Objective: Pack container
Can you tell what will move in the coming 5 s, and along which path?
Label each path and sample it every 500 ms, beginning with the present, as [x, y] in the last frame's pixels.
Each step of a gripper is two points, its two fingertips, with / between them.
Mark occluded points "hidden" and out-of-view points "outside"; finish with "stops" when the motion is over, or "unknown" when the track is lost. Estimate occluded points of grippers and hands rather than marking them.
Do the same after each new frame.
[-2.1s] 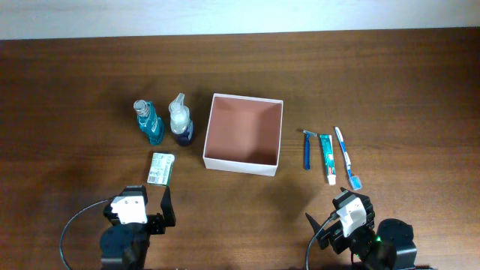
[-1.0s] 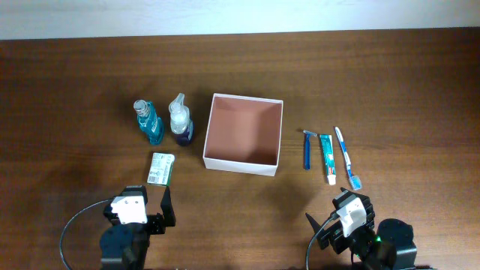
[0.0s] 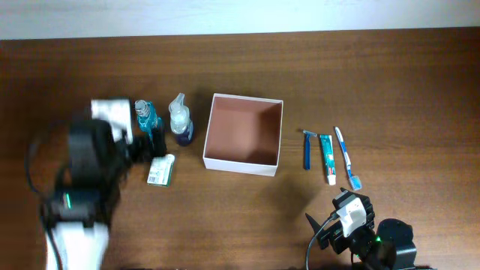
teal mouthwash bottle: [150, 122] [150, 122] [150, 122] [150, 122] [142, 110] [191, 95] [230, 101] [235, 115] stops
robot's left gripper: [116, 125]/[159, 122] [103, 81]/[144, 76] [124, 109]/[154, 107] [141, 119]/[151, 119] [132, 111]/[145, 110] [177, 85]/[193, 89] [236, 109]/[248, 114] [226, 108]/[246, 117] [202, 90]/[240, 103] [153, 100]/[191, 103] [171, 123]/[189, 124]

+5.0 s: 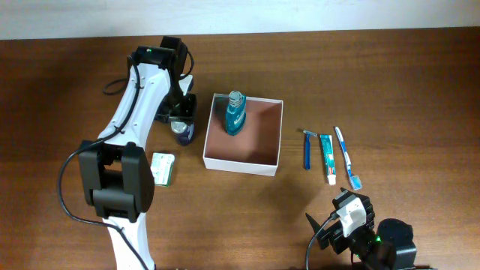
clear soap pump bottle: [181, 121] [179, 121] [189, 109] [256, 126] [260, 126] [264, 127] stops
small green and white carton: [161, 169] [161, 169] [161, 169] hidden hidden [161, 169] [161, 169] [161, 169] [163, 173] [171, 166] [200, 130]
robot's left gripper: [171, 123]/[189, 124] [170, 125]/[186, 126] [169, 100]/[188, 103] [252, 115]/[267, 124] [259, 119]/[272, 127] [242, 103]/[277, 124] [156, 130]/[197, 142] [149, 169]/[183, 169] [155, 174]/[176, 174] [155, 176]/[170, 176] [197, 127]/[213, 129]

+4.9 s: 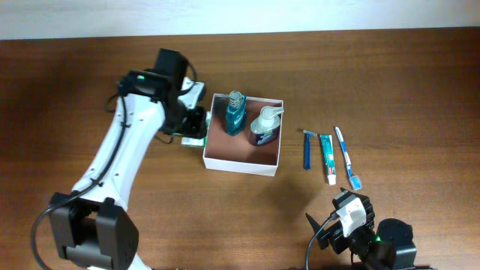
small green and white carton: [196, 129] [219, 135] [223, 140] [228, 145] [231, 149] stops
robot's left gripper: [186, 131]/[202, 133] [210, 134]/[228, 137] [192, 123]/[219, 127] [106, 102]/[155, 100] [21, 161]/[94, 153] [58, 168]/[120, 163] stops
robot's right gripper: [307, 215]/[338, 193] [307, 215]/[338, 193] [307, 215]/[338, 193] [307, 215]/[338, 193] [309, 197]/[343, 173] [298, 207]/[326, 177] [319, 155]/[356, 153] [300, 149]/[328, 151] [297, 155]/[311, 157] [310, 159]/[310, 159] [281, 142]/[281, 142]

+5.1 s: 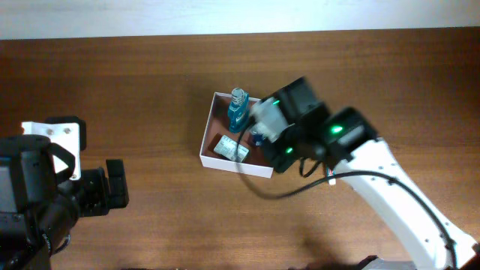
teal toothpaste tube: [328, 159] [328, 159] [328, 159] [328, 159] [330, 156] [286, 148] [246, 147] [248, 149] [248, 149] [248, 149] hidden
blue and white toothbrush: hidden hidden [348, 159] [348, 159] [348, 159] hidden hidden [348, 159] [348, 159] [348, 159] [297, 159]
robot's right gripper: [265, 153]/[265, 153] [240, 154]/[242, 149] [270, 139]/[289, 126] [319, 155]/[341, 157] [325, 166]/[329, 167] [299, 131]/[300, 131] [241, 147]/[241, 147] [267, 119]/[290, 99] [339, 129]/[363, 130] [335, 148]/[344, 149] [334, 132]/[334, 132]

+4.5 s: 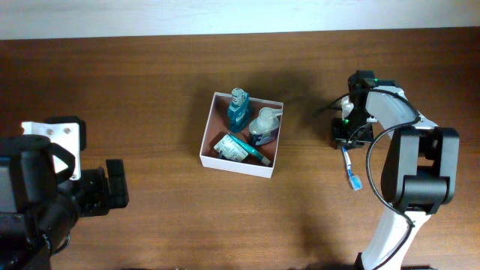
blue and white toothbrush: [348, 159] [294, 159] [248, 155] [242, 147] stops
robot's left gripper: [59, 169]/[120, 164] [59, 169]/[120, 164] [59, 169]/[120, 164] [59, 169]/[120, 164] [59, 169]/[120, 164] [59, 169]/[120, 164] [59, 169]/[120, 164] [59, 169]/[120, 164] [59, 169]/[120, 164] [64, 154]/[120, 144] [123, 188]/[163, 185]
robot's right gripper: [336, 148]/[342, 149] [329, 126]/[329, 126] [232, 148]/[232, 148] [233, 147]/[253, 112] [246, 137]/[285, 113] [356, 130]/[410, 120] [322, 199]/[359, 188] [318, 205]/[353, 198] stops

